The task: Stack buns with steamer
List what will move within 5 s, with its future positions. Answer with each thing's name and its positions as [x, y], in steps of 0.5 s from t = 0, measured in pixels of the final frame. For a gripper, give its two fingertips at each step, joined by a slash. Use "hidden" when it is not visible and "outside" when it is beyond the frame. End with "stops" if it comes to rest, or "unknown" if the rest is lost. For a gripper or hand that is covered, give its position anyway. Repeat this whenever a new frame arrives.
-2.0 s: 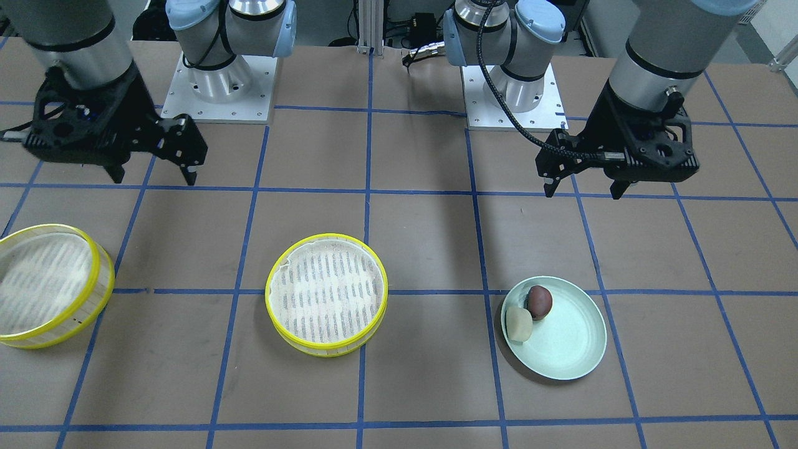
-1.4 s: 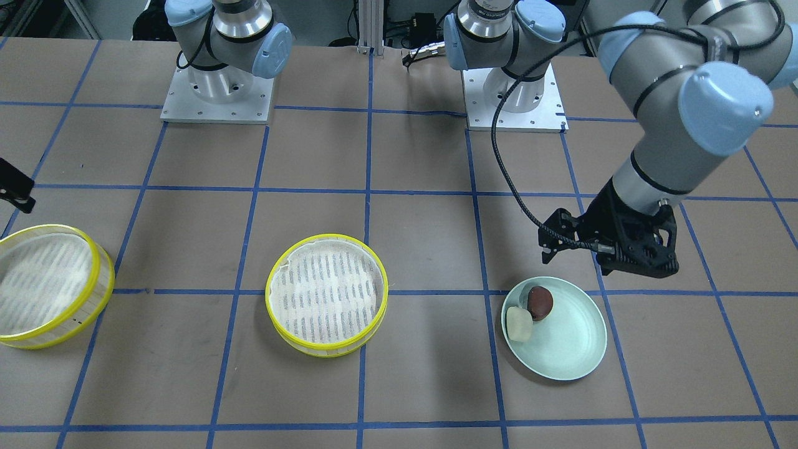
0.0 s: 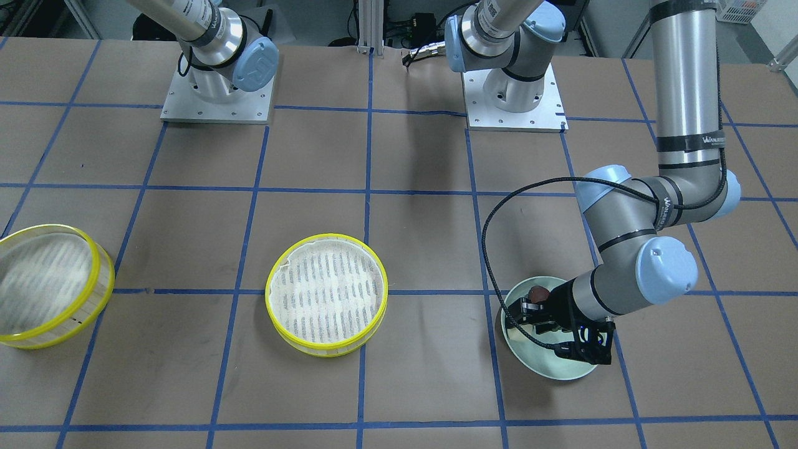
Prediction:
yellow-rimmed steamer tray: [46, 286] [46, 286] [42, 283] [37, 280] [34, 276] [38, 270] [47, 262] [99, 258] [182, 259] [261, 260] [290, 268]
white bun: [519, 324] [525, 331] [474, 324] [419, 312] [377, 290] [356, 284] [354, 292] [353, 296] [353, 296] [353, 296] hidden
robot's left gripper: [539, 328]/[506, 322] [528, 332]/[524, 332] [506, 332]/[502, 333] [411, 310]/[408, 311] [357, 286]/[354, 286] [368, 283]/[345, 285] [379, 281]/[336, 285] [395, 284]/[350, 289] [494, 290]/[445, 294] [582, 294]/[531, 290] [583, 305]/[538, 291]
robot's right gripper: outside outside outside outside outside outside outside outside [83, 248]/[78, 247] [201, 246]/[197, 246] [252, 249]/[248, 249]

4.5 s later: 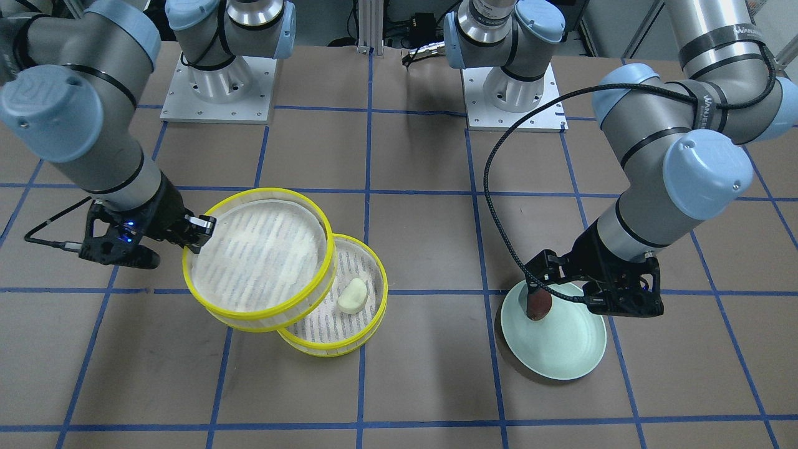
yellow-rimmed steamer tray: [259, 259] [288, 267] [317, 275] [324, 279] stops
brown bun: [539, 302] [539, 302] [539, 302] [538, 305] [534, 308] [526, 310] [519, 312] [465, 297] [403, 280] [373, 270] [370, 268]
robot's left gripper: [581, 293]/[530, 290] [584, 305]/[538, 291] [568, 311]/[527, 295] [550, 314]/[523, 302] [550, 320]/[545, 318] [561, 327]/[555, 326] [527, 316]/[522, 316] [479, 303]/[474, 303] [409, 284]/[404, 285] [373, 275]/[369, 275] [372, 272]/[368, 273]
robot's right gripper: [196, 246]/[192, 246] [250, 249]/[246, 248] [263, 265]/[259, 265] [265, 272]/[261, 272] [262, 270]/[257, 270] [267, 268]/[263, 267] [269, 265]/[265, 265] [270, 266]/[265, 266] [274, 268]/[262, 266] [277, 270]/[249, 266] [269, 277]/[235, 271]

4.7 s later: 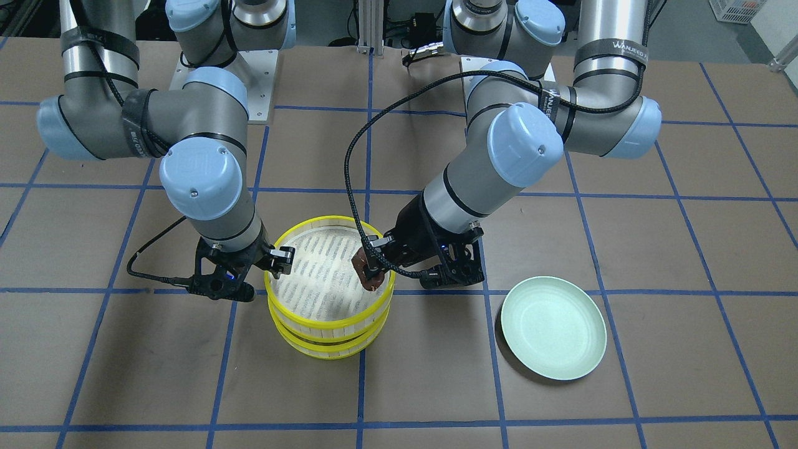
brown bun: [368, 268] [373, 268] [378, 267] [381, 267] [376, 266] [372, 265] [362, 269] [351, 276] stops
robot's left gripper: [372, 274]/[367, 274] [373, 271]/[369, 271] [380, 270]/[376, 271] [387, 273]/[383, 274] [387, 273]/[383, 274] [377, 271]/[373, 272] [359, 263]/[348, 265] [372, 259]/[334, 268] [412, 258]/[363, 266] [514, 240]/[457, 241] [576, 209]/[518, 206]
robot's right gripper: [273, 272]/[241, 267] [269, 283]/[233, 278] [270, 291]/[231, 285] [272, 295]/[230, 288] [269, 294]/[217, 285] [225, 237]/[167, 229] [195, 169]/[130, 163] [203, 159]/[139, 155] stops

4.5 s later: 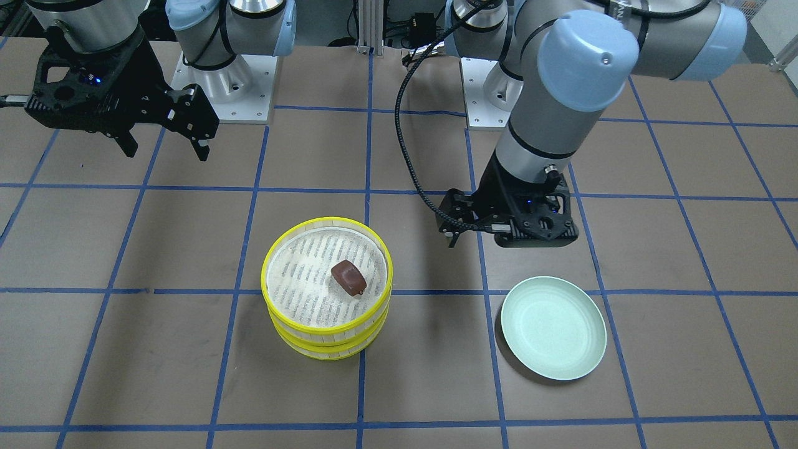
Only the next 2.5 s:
robot's left gripper: [507, 242]/[451, 243] [575, 211]/[517, 209] [585, 192]/[526, 189] stops

